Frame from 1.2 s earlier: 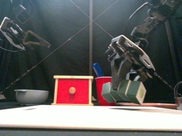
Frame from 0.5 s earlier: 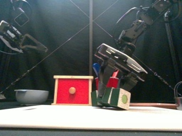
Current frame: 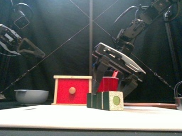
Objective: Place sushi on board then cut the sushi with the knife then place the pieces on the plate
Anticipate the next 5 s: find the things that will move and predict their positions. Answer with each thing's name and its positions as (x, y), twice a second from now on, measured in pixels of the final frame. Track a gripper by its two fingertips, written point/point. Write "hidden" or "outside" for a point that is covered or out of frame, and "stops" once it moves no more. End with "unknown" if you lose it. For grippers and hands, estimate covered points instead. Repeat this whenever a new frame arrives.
robot's left gripper: (41, 52)/(41, 52) (40, 51)/(40, 51) (38, 49)/(36, 47) (40, 52)/(35, 48) (41, 53)/(35, 49) (41, 53)/(36, 49) (42, 54)/(38, 50) (43, 55)/(39, 51) stops
robot's right gripper: (92, 80)/(111, 94) (96, 63)/(111, 77) (115, 68)/(127, 79) (115, 61)/(124, 71) (118, 39)/(124, 48) (120, 47)/(124, 54) (116, 56)/(119, 62) (112, 61)/(115, 68) (110, 63)/(112, 71) (110, 67)/(112, 74) (110, 69)/(113, 77)

